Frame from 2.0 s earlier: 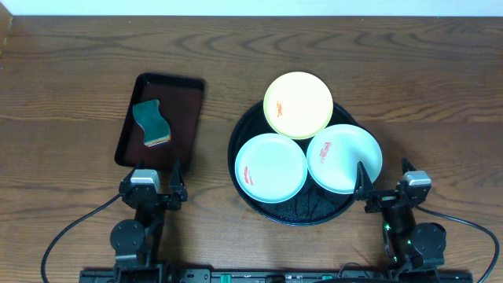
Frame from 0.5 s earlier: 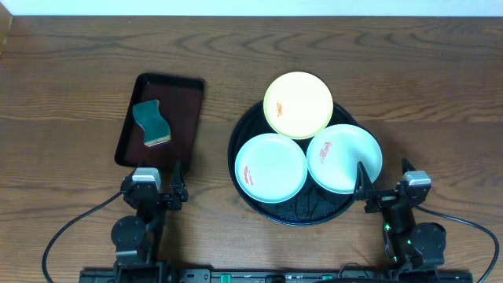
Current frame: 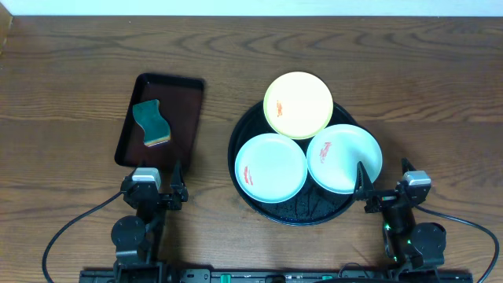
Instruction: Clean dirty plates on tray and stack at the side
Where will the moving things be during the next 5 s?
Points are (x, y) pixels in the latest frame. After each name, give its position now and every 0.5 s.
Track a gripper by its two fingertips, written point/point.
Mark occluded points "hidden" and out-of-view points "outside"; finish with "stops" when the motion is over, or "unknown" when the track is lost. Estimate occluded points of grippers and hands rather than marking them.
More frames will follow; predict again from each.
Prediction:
robot's left gripper: (145, 161)/(178, 162) (145, 161)/(178, 162) (145, 161)/(178, 162) (145, 161)/(178, 162) (145, 161)/(178, 162) (145, 161)/(178, 162) (145, 161)/(178, 162) (152, 156)/(184, 160) (155, 143)/(189, 153) (125, 114)/(155, 106) (136, 120)/(162, 111)

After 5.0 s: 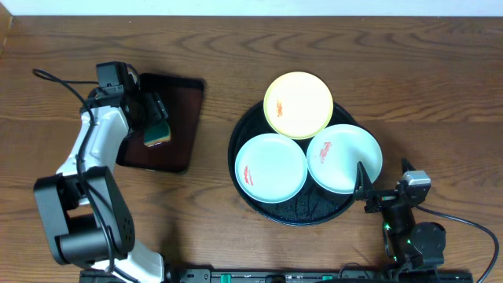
green and yellow sponge: (152, 123) (144, 108) (137, 94) (142, 94) (155, 103) (144, 92) (180, 110) (229, 144) (270, 173) (267, 168) (267, 168)
robot's left gripper: (136, 120)/(162, 111) (143, 129)/(161, 122) (145, 113)/(148, 112) (121, 84)/(124, 83) (155, 117)/(157, 117) (145, 111)/(148, 111) (161, 102)/(163, 101) (260, 163)/(263, 163) (270, 175)/(272, 175) (266, 170)/(269, 170) (266, 170)/(268, 170)
robot's right gripper: (360, 163)/(401, 160) (360, 163)/(401, 160) (360, 163)/(401, 160) (360, 163)/(401, 160) (360, 163)/(401, 160) (360, 163)/(401, 160) (360, 163)/(401, 160) (360, 163)/(401, 160) (354, 164)/(393, 158) (350, 183)/(379, 153) (346, 108)/(361, 106)

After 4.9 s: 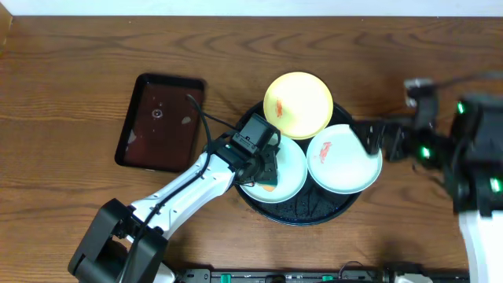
green and yellow sponge: (267, 168) (267, 168) (267, 168) (268, 168) (272, 166) (268, 166) (255, 167) (255, 141) (256, 143) (258, 153) (261, 159)
yellow plate: (298, 105) (298, 105) (298, 105) (298, 105) (298, 105) (300, 106) (304, 108) (309, 109) stops
light blue plate: (344, 159) (344, 159) (344, 159) (345, 159) (346, 160) (345, 164) (341, 172) (340, 176) stops
robot's left gripper: (266, 170)/(268, 170) (266, 170)/(268, 170) (266, 170)/(268, 170) (269, 165)/(272, 164) (267, 162)/(272, 161) (269, 168)/(275, 167) (246, 171)/(249, 171) (244, 143)/(248, 143) (263, 162)/(266, 162) (250, 152)/(269, 151) (251, 161)/(262, 160)
robot's right gripper: (351, 123)/(379, 119) (294, 135)/(310, 133) (292, 152)/(305, 148) (296, 153)/(302, 151) (298, 153)/(300, 152) (298, 153)/(300, 152) (296, 155)/(299, 154) stops

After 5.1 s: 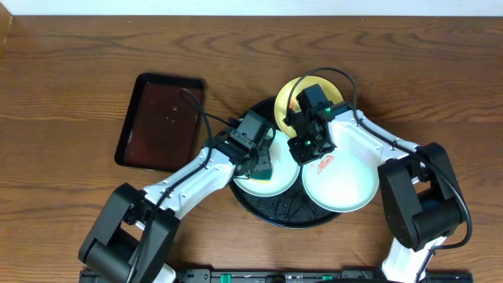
green and yellow sponge: (262, 158) (253, 160) (220, 144) (271, 165) (263, 160) (250, 156) (233, 139) (250, 143) (245, 147) (207, 129) (165, 135)
light blue plate: (265, 162) (263, 161) (266, 169) (269, 171) (266, 162) (262, 158) (262, 155) (263, 155) (263, 154) (263, 153) (264, 134)
yellow plate: (310, 109) (310, 109) (307, 110) (307, 109) (317, 112) (320, 115) (323, 120) (325, 123) stops
light blue plate: (340, 177) (339, 178) (340, 177) (343, 175) (336, 186) (329, 189) (324, 194) stops
robot's left gripper: (256, 160)/(258, 160) (242, 161)/(243, 161) (209, 140)/(211, 139) (267, 165)/(269, 165) (257, 160)/(259, 160) (240, 162)/(242, 162) (226, 141)/(228, 141) (251, 138)/(253, 138) (238, 151)/(240, 151) (198, 119)/(200, 118) (151, 137)/(153, 137)
robot's right gripper: (297, 158)/(299, 157) (296, 159)/(298, 158) (299, 160)/(299, 159) (299, 156)/(299, 156) (298, 156)/(298, 156) (298, 156)/(298, 156) (295, 155)/(295, 155) (297, 155)/(297, 155) (297, 155)/(297, 155) (297, 154)/(297, 154) (300, 122)/(300, 122)

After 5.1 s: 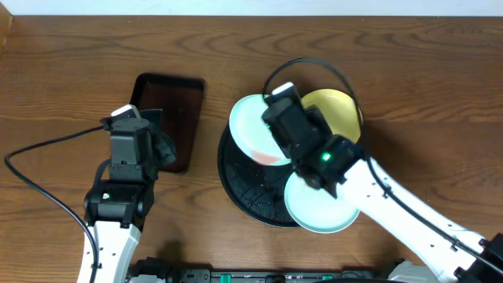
green and yellow sponge: (156, 138) (159, 140) (162, 141) (163, 142) (163, 142) (165, 142) (186, 145) (219, 149) (247, 146) (264, 141) (242, 130)
light blue plate: (264, 130) (275, 105) (329, 109) (420, 98) (411, 119) (404, 119) stops
yellow plate: (326, 123) (326, 123) (326, 123) (326, 123) (326, 123) (326, 123) (308, 127) (277, 133) (273, 139) (269, 143) (267, 145)
robot's left gripper: (149, 138)/(151, 137) (153, 139)/(155, 138) (156, 141)/(158, 141) (156, 143)/(158, 142) (156, 142)/(158, 141) (157, 142)/(159, 141) (159, 142)/(161, 141) (214, 149)/(215, 149) (266, 150)/(268, 150) (261, 141)/(262, 141) (230, 119)/(232, 119)
robot's right gripper: (299, 115)/(299, 115) (294, 97)/(294, 97) (314, 107)/(314, 107) (455, 120)/(455, 120) (430, 119)/(444, 139) (347, 138)/(364, 152) (347, 144)/(348, 144) (309, 144)/(309, 144) (301, 152)/(301, 152) (301, 153)/(301, 153) (299, 158)/(299, 158)

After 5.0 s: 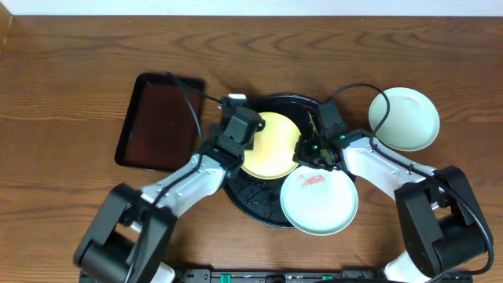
green and yellow sponge: (242, 130) (274, 146) (227, 126) (179, 124) (167, 132) (171, 134) (172, 134) (174, 135) stops
yellow plate: (267, 145) (267, 147) (265, 150) (273, 122) (295, 108) (325, 102) (370, 92) (387, 105) (403, 118) stops
robot's left gripper: (230, 119)/(232, 119) (271, 145)/(273, 145) (222, 129)/(224, 129) (173, 116)/(175, 116) (159, 131)/(161, 130) (162, 132)/(165, 132) (163, 133)/(165, 133) (163, 133)/(165, 133) (170, 134)/(172, 134) stops
robot's right gripper: (299, 158)/(299, 158) (299, 158)/(299, 158) (298, 157)/(298, 157) (307, 118)/(307, 118) (322, 88)/(322, 88) (325, 88)/(325, 88) (430, 97)/(430, 97) (441, 117)/(451, 126) (379, 186)/(392, 196) (352, 218)/(367, 229) (344, 210)/(354, 219)

